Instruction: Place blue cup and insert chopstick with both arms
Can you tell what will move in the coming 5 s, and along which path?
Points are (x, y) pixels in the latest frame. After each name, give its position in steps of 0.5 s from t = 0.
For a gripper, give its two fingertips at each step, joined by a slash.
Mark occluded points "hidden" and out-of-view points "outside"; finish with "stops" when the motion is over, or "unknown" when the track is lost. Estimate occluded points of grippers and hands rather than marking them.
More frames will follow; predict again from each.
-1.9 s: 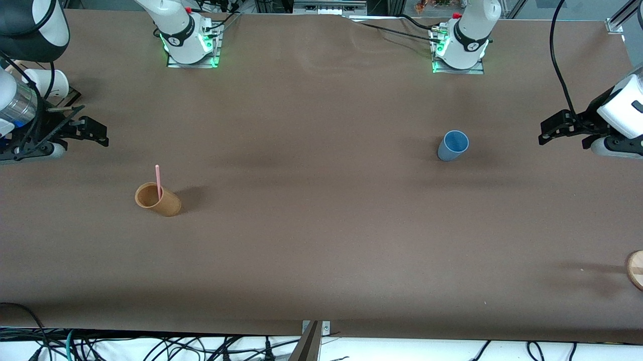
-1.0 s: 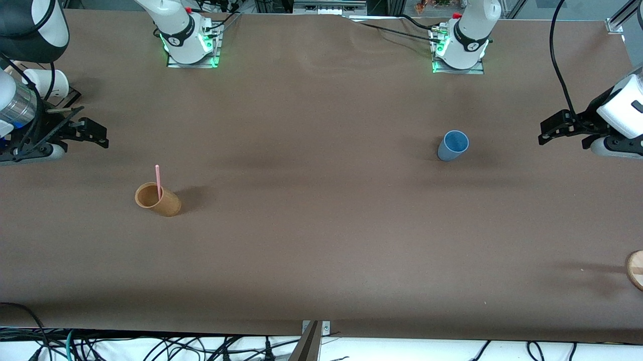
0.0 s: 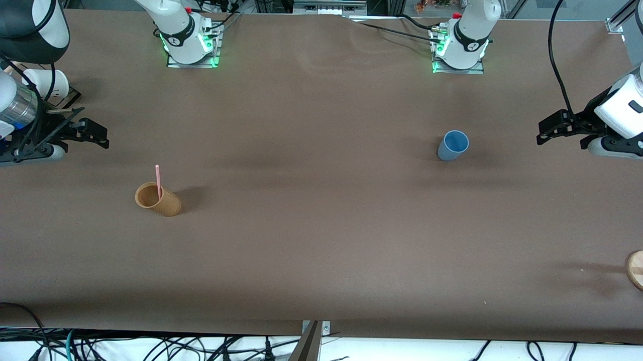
robot's left gripper: (540, 141)/(580, 145) (532, 148)/(570, 152) (500, 169)/(533, 173) (479, 165)/(509, 170) (468, 152)/(496, 156) (462, 145)/(489, 150) (458, 143)/(485, 147) (457, 143)/(483, 148) (457, 146)/(478, 149) (465, 149)/(468, 149) (463, 154)/(465, 155)

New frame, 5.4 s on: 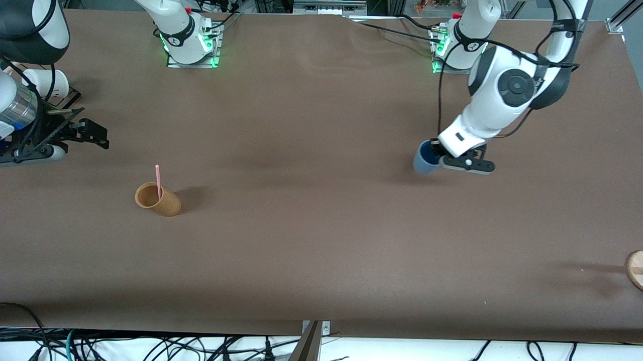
blue cup: (427, 157) (358, 166) (333, 173) (317, 178) stops
robot's left gripper: (440, 159)/(441, 160) (371, 166)/(372, 166) (333, 174)/(334, 174) (325, 177)/(326, 177) (316, 180)/(329, 178) (319, 181)/(350, 178) (367, 181)/(402, 179) (445, 180)/(484, 182) (516, 161)/(558, 165) (549, 144)/(590, 145) (537, 129)/(575, 131)
robot's right gripper: (69, 149)/(106, 146) (69, 150)/(106, 146) (69, 150)/(106, 146) (69, 150)/(106, 146) (69, 150)/(106, 146) (68, 150)/(105, 146) (69, 150)/(106, 146) (78, 148)/(114, 147) (110, 151)/(139, 160) (140, 160)/(157, 180) (153, 169)/(163, 184)

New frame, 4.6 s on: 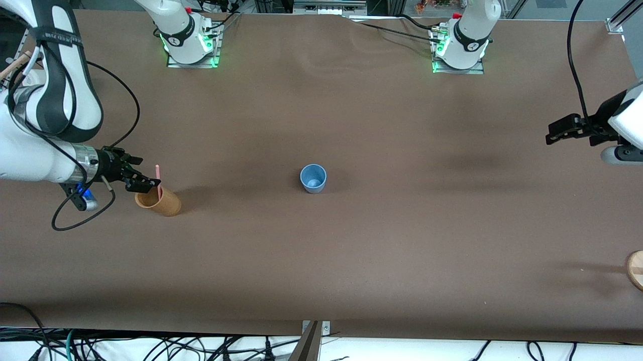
pink chopstick: (159, 187) (159, 187) (159, 187) (160, 187) (157, 184) (155, 180) (180, 168) (205, 155) (252, 154) (314, 163) (319, 164)
robot's left gripper: (549, 141)/(589, 142) (536, 128)/(574, 130) (533, 128)/(571, 128) (532, 134)/(570, 134) (530, 138)/(568, 138) stops
robot's right gripper: (141, 161)/(158, 181) (155, 170)/(165, 184) (161, 173)/(167, 182) (159, 178)/(162, 182) (160, 179)/(161, 181) (154, 170)/(156, 172) (139, 148)/(141, 149) (174, 135)/(176, 137) (275, 142)/(276, 144) (323, 154)/(324, 156) (323, 154)/(324, 157)

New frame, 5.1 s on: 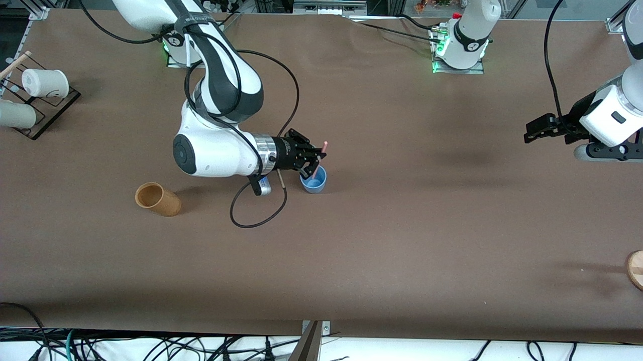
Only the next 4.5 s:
robot's right gripper: (322, 152)/(323, 154) (318, 148)/(319, 151) (314, 156)/(316, 161) (288, 154)/(301, 180) (236, 161)/(256, 184) (162, 161)/(195, 170) (99, 149)/(136, 148) (94, 131)/(131, 129) (88, 132)/(125, 131) (87, 134)/(123, 133)

